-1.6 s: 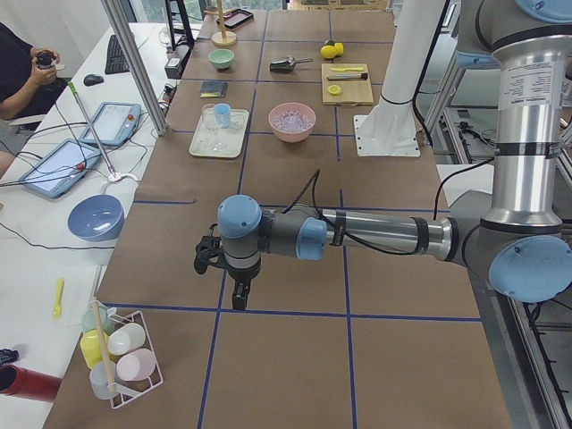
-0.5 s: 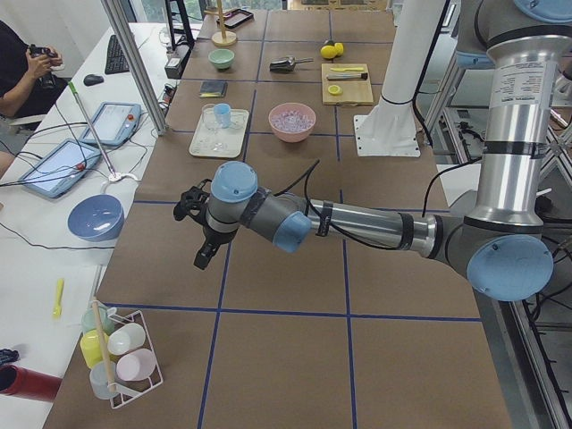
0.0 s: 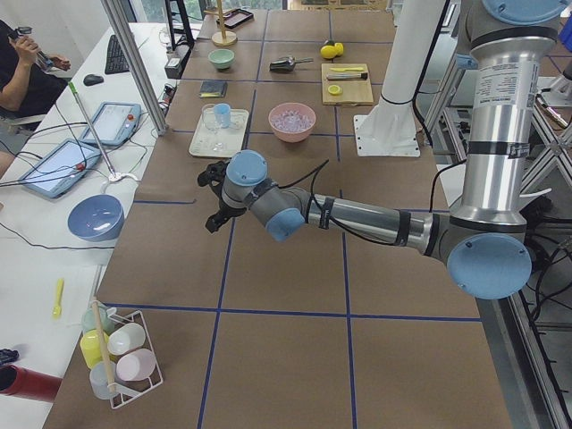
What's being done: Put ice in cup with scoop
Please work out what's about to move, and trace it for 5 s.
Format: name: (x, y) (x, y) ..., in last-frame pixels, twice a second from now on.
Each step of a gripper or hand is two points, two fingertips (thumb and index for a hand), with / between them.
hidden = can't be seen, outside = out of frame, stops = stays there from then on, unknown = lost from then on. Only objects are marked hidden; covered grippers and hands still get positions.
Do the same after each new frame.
metal scoop: (288, 63) (288, 63) (288, 63) (288, 63) (288, 63) (288, 63) (288, 63) (288, 62) (283, 57) (274, 49) (267, 43)
hand on the left: (17, 38)/(28, 37) (16, 38)/(28, 37) (16, 38)/(28, 37) outside outside outside outside outside outside outside (36, 66)/(52, 74)
hand on the right: (57, 62)/(68, 66) (57, 63)/(67, 67) (58, 66)/(68, 70) (61, 75)/(69, 77) (64, 81)/(71, 83) (64, 81)/(71, 83) (64, 81)/(71, 83) (64, 81)/(71, 83) (60, 77)/(67, 80) (53, 70)/(61, 75) (48, 64)/(56, 70)
robot's left gripper: (215, 228)/(238, 211) (240, 194)/(263, 185) (248, 177)/(271, 171) (249, 152)/(271, 148) (248, 147)/(271, 143) (249, 145)/(271, 142) (249, 142)/(271, 139) (249, 140)/(271, 137) (249, 138)/(271, 135) stops
robot's right gripper: outside (282, 2)/outside (281, 12)/(280, 7) (284, 33)/(284, 27) (291, 55)/(293, 48) (299, 63)/(300, 54) (303, 67)/(303, 58) (303, 65)/(304, 63) (299, 59)/(299, 57) (293, 52)/(292, 50) (285, 49)/(284, 47)

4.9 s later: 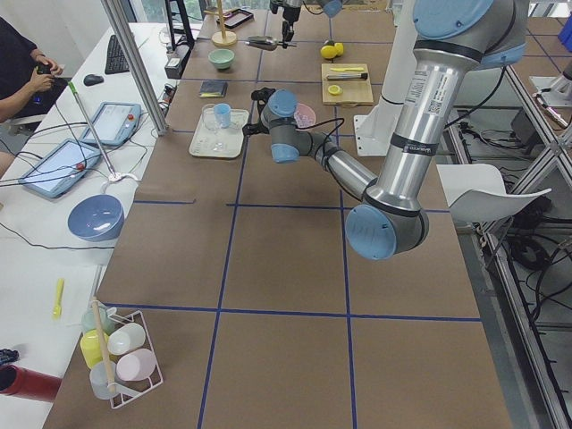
metal scoop: (267, 43) (262, 40) (256, 38) (256, 42) (261, 48) (270, 57) (276, 62) (279, 65) (280, 66) (284, 72) (287, 78)
hand on the left: (37, 68)/(52, 76) (32, 57)/(49, 62) (28, 46)/(47, 48) outside outside outside outside outside outside outside outside
hand on the right: (47, 64)/(55, 71) (49, 61)/(58, 66) (54, 55)/(64, 60) (105, 24)/(117, 30) (118, 18)/(129, 24) (83, 44)/(89, 50) outside outside outside outside outside
robot's left gripper: (249, 134)/(271, 131) (250, 133)/(272, 130) (250, 131)/(272, 128) (250, 132)/(272, 128) (251, 134)/(273, 130) (257, 135)/(279, 131) (263, 140)/(284, 136) (277, 146)/(298, 142) (286, 145)/(306, 143) (280, 144)/(301, 143) (280, 144)/(300, 143)
robot's right gripper: (285, 49)/(285, 47) (281, 44)/(279, 42) (275, 42)/(273, 39) (273, 44)/(271, 42) (276, 43)/(273, 41) (283, 47)/(280, 45) (287, 49)/(283, 47) (288, 49)/(284, 48) (288, 49)/(284, 47) (292, 52)/(288, 51) (295, 57)/(291, 56)

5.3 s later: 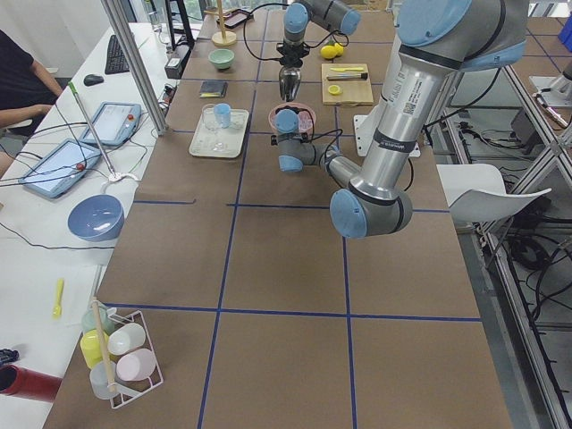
metal scoop: (290, 82) (289, 85) (289, 88) (292, 92) (294, 95) (294, 98) (295, 101) (295, 103) (294, 105) stops
robot's right gripper: (295, 59)/(291, 58) (293, 63)/(288, 62) (294, 62)/(290, 61) (296, 64)/(292, 64) (297, 64)/(293, 64) (298, 66)/(294, 66) (299, 68)/(295, 69) (298, 71)/(293, 71) (297, 75)/(292, 75) (295, 80)/(291, 80) (295, 83)/(290, 83)

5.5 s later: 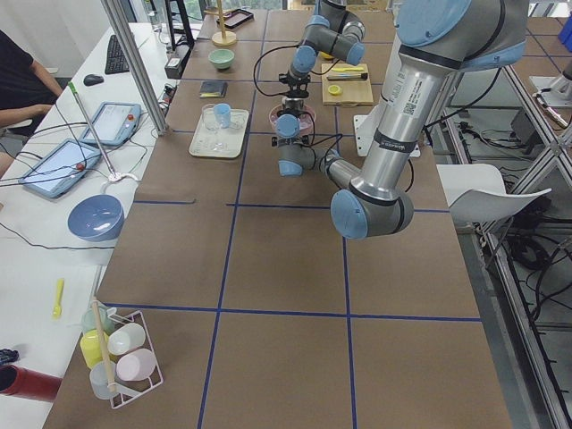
metal scoop: (292, 108) (292, 108) (291, 107) (290, 106) (289, 104) (289, 102) (289, 101) (283, 92) (276, 80) (269, 70) (263, 65)
robot's left gripper: (281, 145)/(301, 144) (281, 144)/(301, 144) (281, 144)/(301, 143) (280, 143)/(301, 143) (280, 143)/(300, 142) (280, 143)/(300, 142) (280, 142)/(300, 142) (280, 141)/(300, 140) (280, 141)/(300, 140) (278, 141)/(298, 140) (263, 145)/(284, 143)
robot's right gripper: (294, 84)/(290, 84) (294, 87)/(289, 87) (295, 91)/(290, 90) (294, 93)/(289, 93) (293, 94)/(288, 94) (292, 94)/(288, 93) (292, 93)/(288, 93) (292, 90)/(288, 90) (286, 76)/(282, 76) (279, 64)/(275, 64) (277, 59)/(273, 59)

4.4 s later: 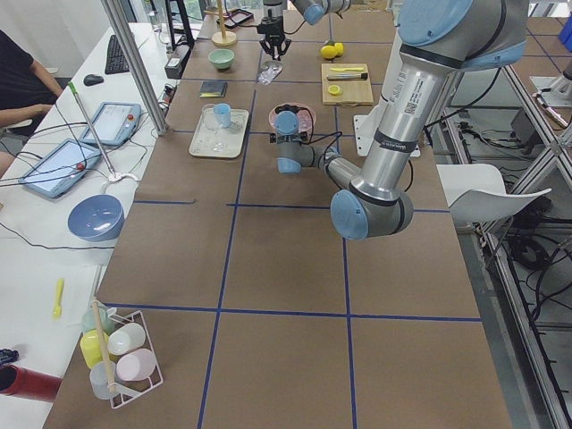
metal scoop: (270, 71) (264, 66) (258, 62) (252, 57) (246, 65) (241, 73) (236, 80) (232, 86) (233, 84) (234, 82) (231, 80)
robot's left gripper: (279, 141)/(300, 140) (267, 143)/(288, 142) (240, 150)/(261, 145) (223, 150)/(244, 140) (217, 160)/(237, 148) (216, 184)/(235, 169) (213, 197)/(230, 181) (215, 205)/(232, 188) stops
robot's right gripper: (280, 65)/(276, 65) (278, 60)/(273, 60) (275, 56)/(271, 55) (270, 53)/(267, 52) (265, 62)/(262, 61) (260, 71)/(257, 69) (255, 78)/(252, 77) (253, 80)/(250, 77) (253, 75)/(250, 73) (253, 69)/(250, 67) (249, 65)/(246, 62)

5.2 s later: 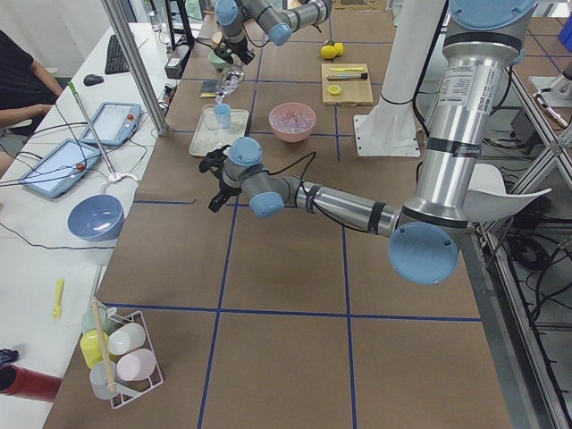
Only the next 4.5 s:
metal scoop: (230, 80) (231, 75) (233, 70) (238, 63) (251, 50) (262, 42) (272, 43) (281, 45) (284, 48) (286, 52)
robot's left gripper: (216, 209)/(233, 192) (216, 209)/(233, 192) (216, 208)/(233, 191) (215, 208)/(233, 191) (219, 220)/(236, 201) (220, 230)/(236, 210) (221, 248)/(234, 225) (217, 255)/(233, 233) (213, 241)/(231, 220) (211, 238)/(229, 217)
robot's right gripper: (248, 64)/(244, 61) (246, 60)/(242, 58) (247, 57)/(243, 55) (252, 49)/(249, 46) (265, 40)/(262, 38) (281, 31)/(278, 29) (291, 31)/(288, 29) (298, 37)/(297, 35) (301, 44)/(300, 42) (302, 49)/(302, 47)

